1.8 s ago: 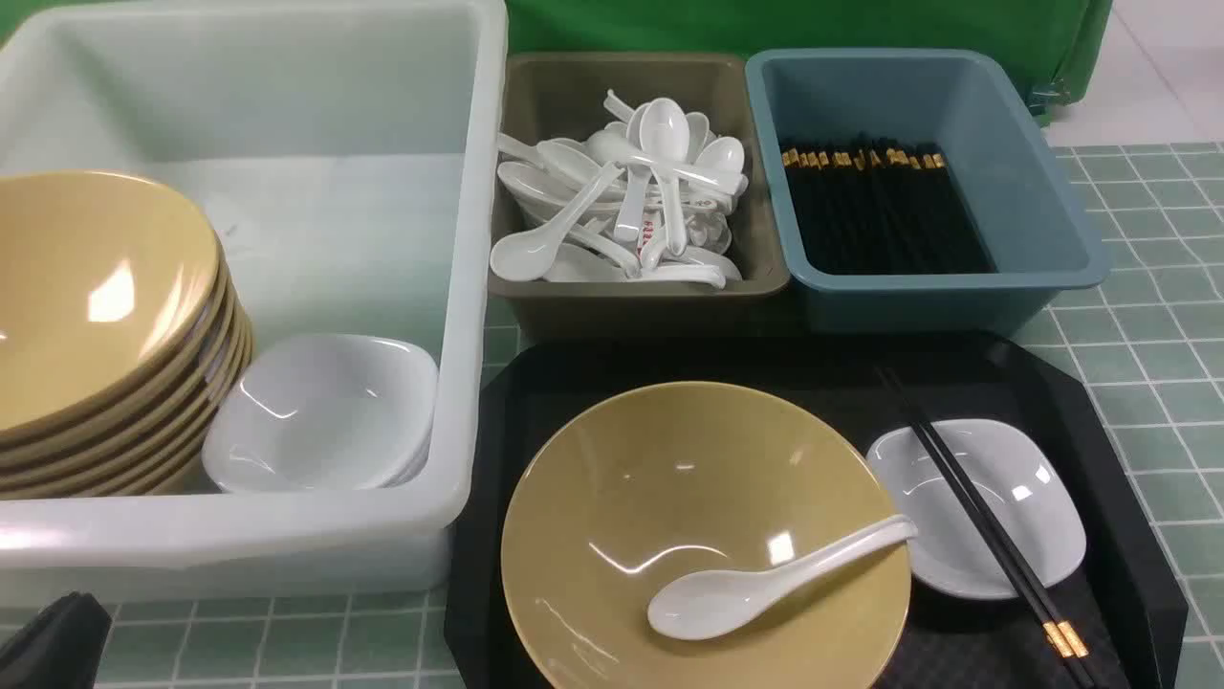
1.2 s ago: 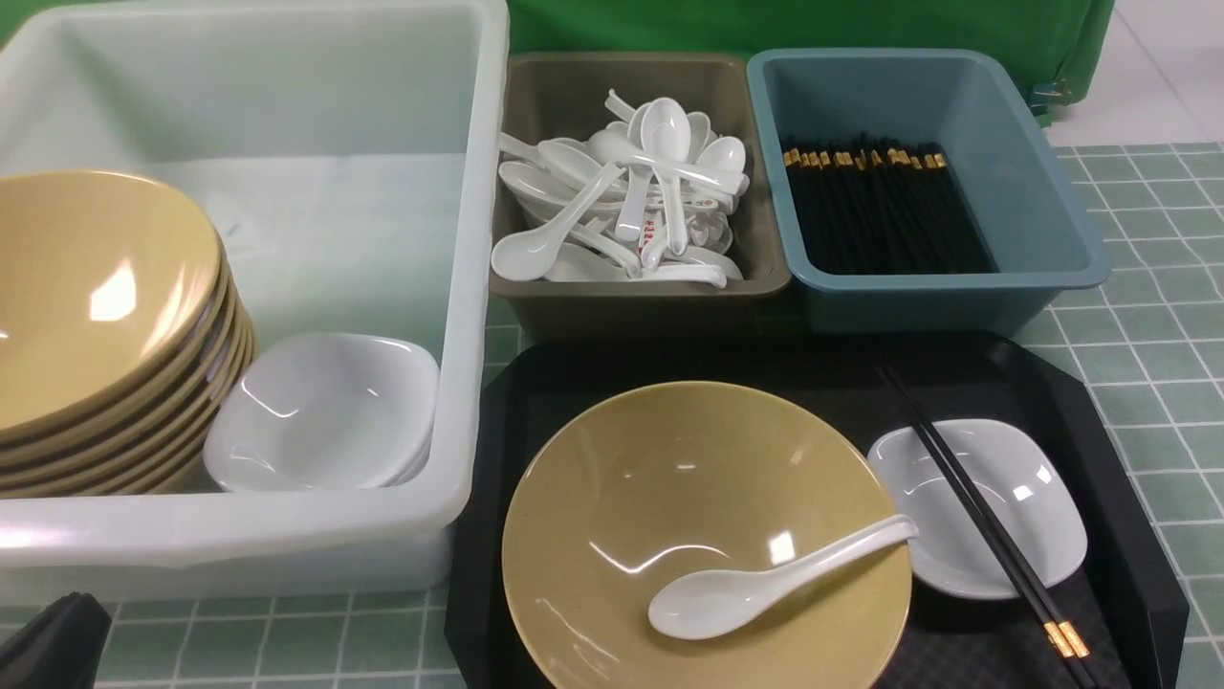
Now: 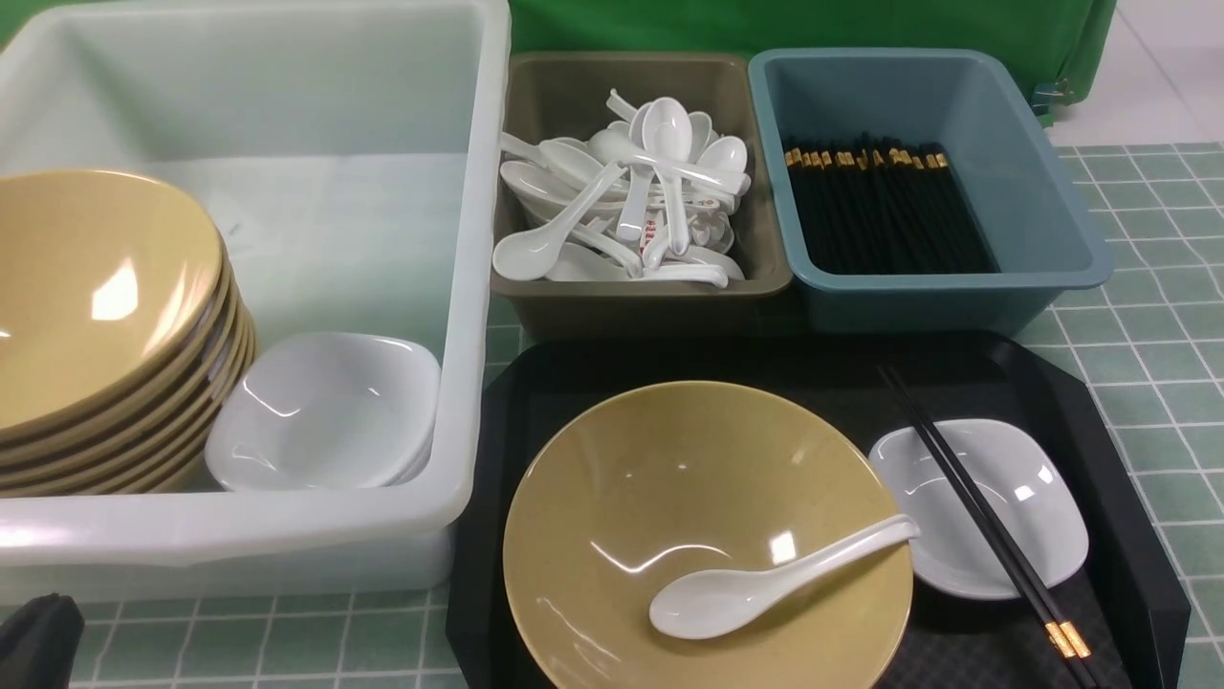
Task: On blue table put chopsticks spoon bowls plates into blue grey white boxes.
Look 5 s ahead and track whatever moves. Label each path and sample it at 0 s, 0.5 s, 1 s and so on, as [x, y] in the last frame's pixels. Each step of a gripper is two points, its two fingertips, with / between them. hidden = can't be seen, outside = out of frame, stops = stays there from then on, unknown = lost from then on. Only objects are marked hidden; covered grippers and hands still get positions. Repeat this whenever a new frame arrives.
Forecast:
black chopsticks with gold bands: [991, 528] [991, 528] [991, 528] [991, 528] [991, 528] [991, 528] [991, 528] [1002, 501] [977, 138] [921, 187] hidden
robot's left gripper: [56, 622]/[56, 622] [57, 619]/[57, 619] [113, 577]/[113, 577] [42, 463]/[42, 463] [138, 387]/[138, 387] [520, 334]/[520, 334] [557, 317]/[557, 317] [564, 314]/[564, 314] [693, 115]/[693, 115] [649, 67]/[649, 67] [399, 225]/[399, 225]
robot's right gripper: outside outside outside outside [1187, 485]/[1192, 482] [1039, 477]/[1076, 455] [940, 540]/[1002, 502] [959, 502]/[978, 492] [943, 101]/[966, 98] [913, 138]/[970, 130] [833, 159]/[885, 116]

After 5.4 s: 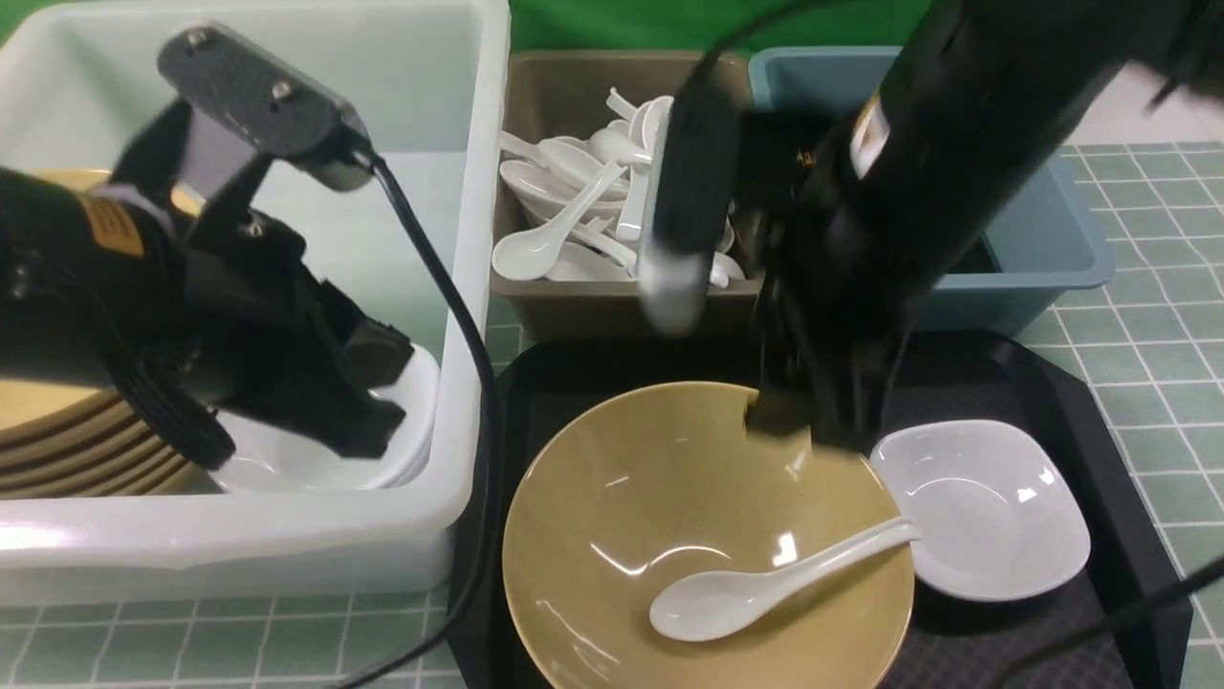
white soup spoon: [769, 582] [769, 585] [734, 391] [691, 149] hidden hidden hidden hidden [593, 199] stops
large tan bowl: [708, 547] [708, 547] [710, 549] [714, 550] [720, 549] [727, 546] [734, 543] [647, 374] [278, 206] [59, 238] [50, 285]
robot's left gripper: [386, 355]/[386, 355] [469, 379]/[469, 379] [468, 366]/[468, 366] [308, 175]/[308, 175] [385, 155]/[386, 155] [600, 322]/[644, 358] [617, 425]/[669, 465] [606, 327]/[609, 329] outside/[2, 40] outside outside
robot's right gripper: [769, 414]/[776, 330] [814, 620]/[788, 542] [817, 607]/[807, 581] [714, 222]/[723, 196] [641, 95]/[710, 40] [810, 3]/outside [946, 116]/[960, 100] [877, 142]/[889, 123] [641, 93]/[651, 65] [640, 130]/[647, 106] [691, 157]/[698, 134]

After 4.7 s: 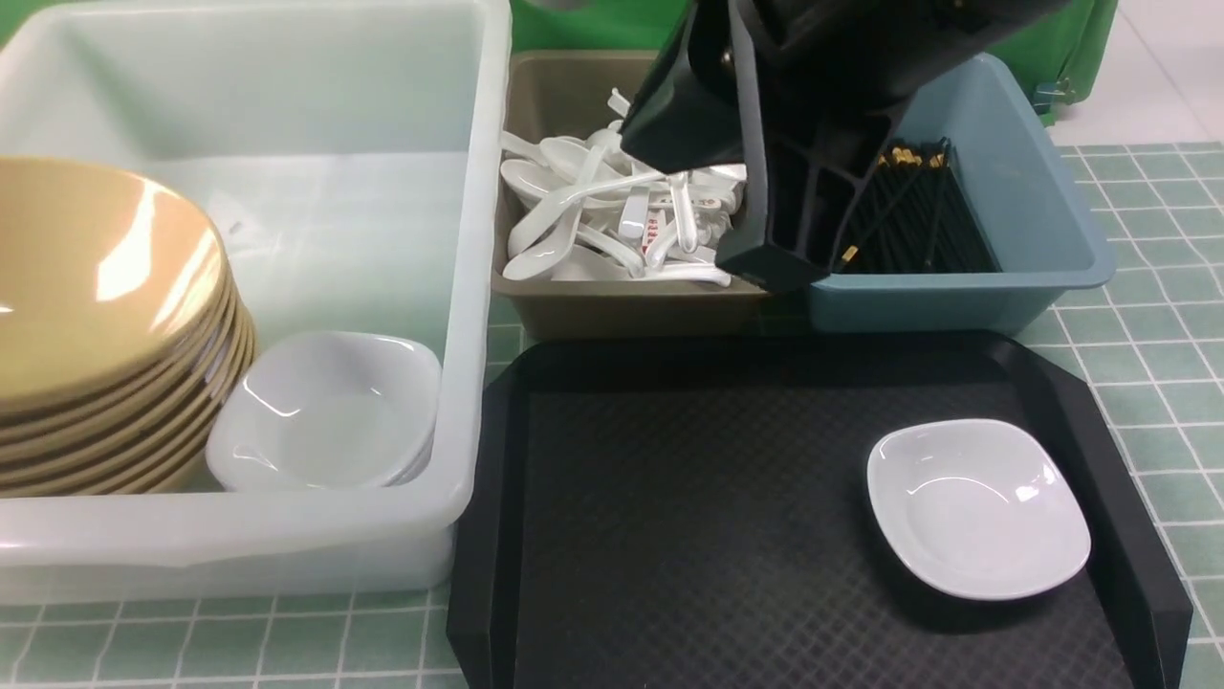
small white dish: [979, 509] [979, 509] [984, 509] [988, 509] [993, 509] [679, 241] [296, 272] [283, 357] [311, 375] [305, 377] [294, 379]
robot's left gripper: outside outside [630, 320]/[717, 362] [850, 432]/[926, 474] [927, 436]/[931, 438] [646, 122]/[649, 123] [137, 182]/[140, 183] [255, 289]/[260, 294] [276, 271]/[323, 320] [273, 251]/[340, 297] [274, 259]/[279, 261]
robot's right gripper: [650, 143]/[656, 118] [743, 144]/[751, 123] [1112, 298]/[1125, 287] outside outside [1032, 308]/[1037, 299] [823, 266]/[827, 256] [817, 255]/[822, 244] stops

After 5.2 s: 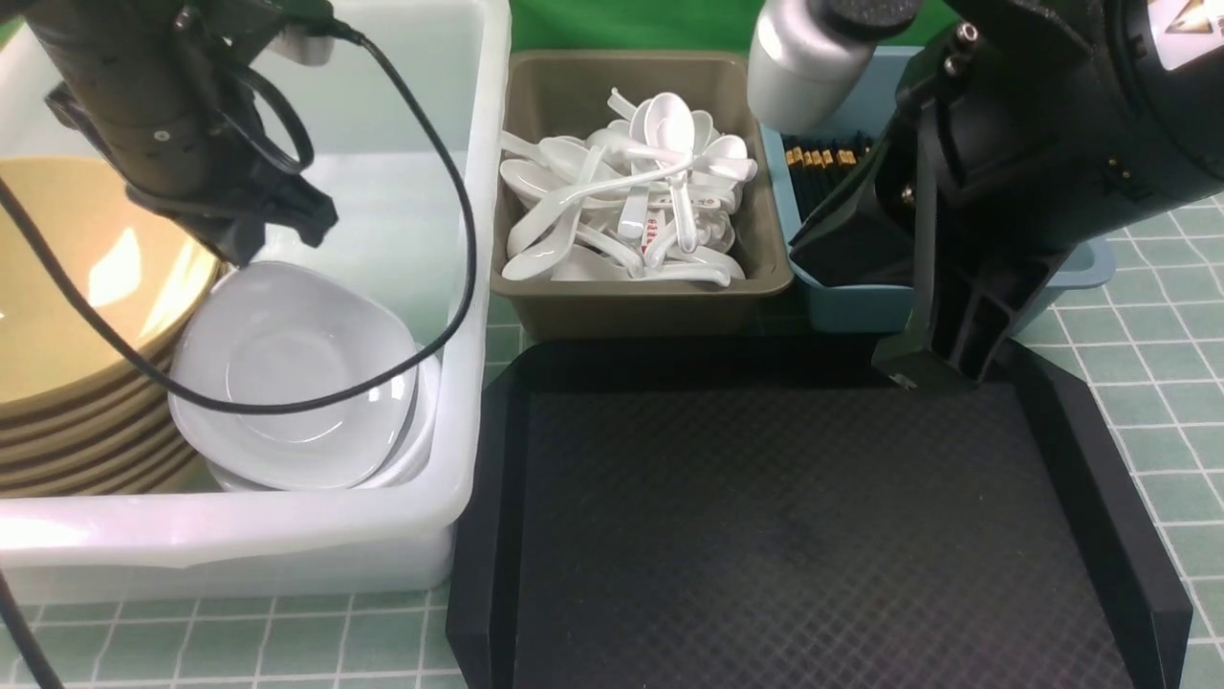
small white dish: [294, 375] [290, 386] [289, 389] [289, 389] [289, 389] [308, 374] [330, 360] [336, 367] [328, 391] [323, 404] [323, 404]
robot's left gripper: [241, 247]/[242, 247] [311, 291]/[311, 291] [165, 257]/[167, 257] [105, 400]/[132, 401] [154, 400]/[230, 393] [218, 377]/[221, 376] [259, 315]/[264, 314] [239, 429]/[284, 426] [140, 286]/[278, 284] [74, 373]/[77, 374] [19, 458]/[19, 458]
robot's right gripper: [818, 260]/[825, 245] [818, 260]/[825, 244] [817, 259]/[824, 242] [811, 249]/[817, 231] [810, 250]/[818, 230] [810, 250]/[818, 230] [813, 255]/[821, 234] [813, 255]/[821, 233] [813, 254]/[821, 233] [872, 308]/[883, 286] [995, 468]/[1005, 443]

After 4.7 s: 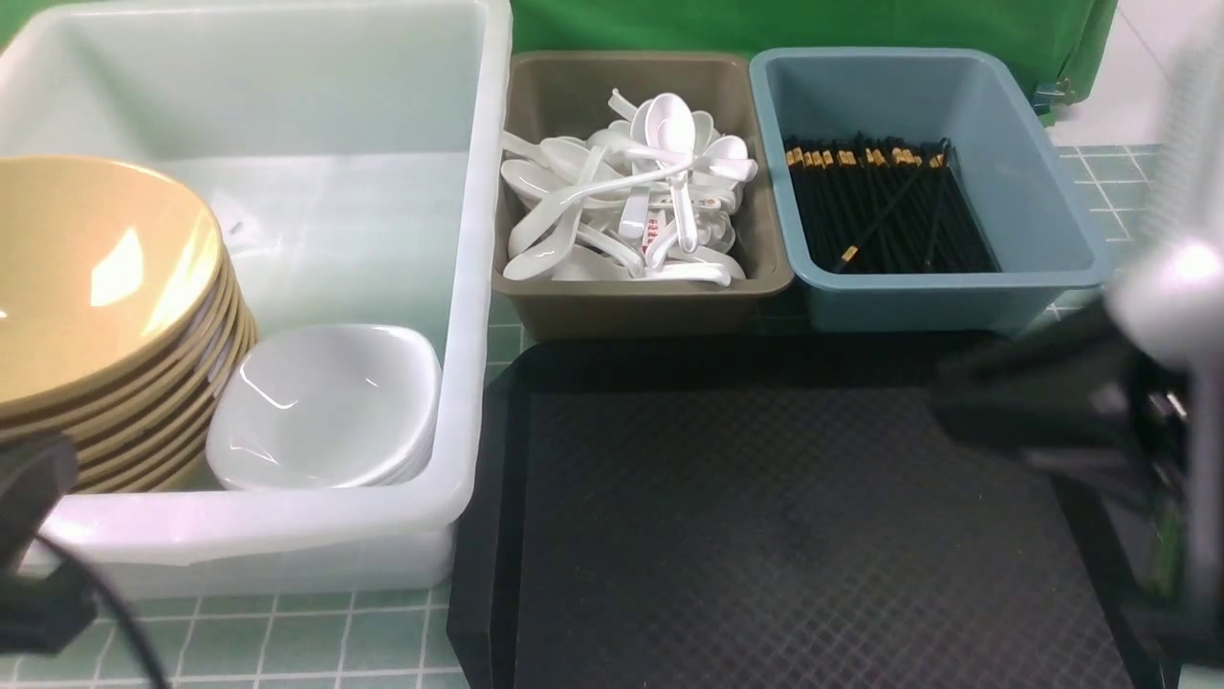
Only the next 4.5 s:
robot's left gripper: [48, 455]/[49, 455] [19, 458]/[19, 458] [19, 458]/[19, 458] [19, 458]/[19, 458] [19, 458]/[19, 458] [19, 458]/[19, 458] [31, 468]/[31, 468] [10, 520]/[10, 520] [52, 621]/[52, 621] [52, 621]/[52, 621]
robot's right gripper: [948, 403]/[958, 379] [1006, 469]/[1017, 443] [1005, 484]/[1017, 456] outside outside outside stops

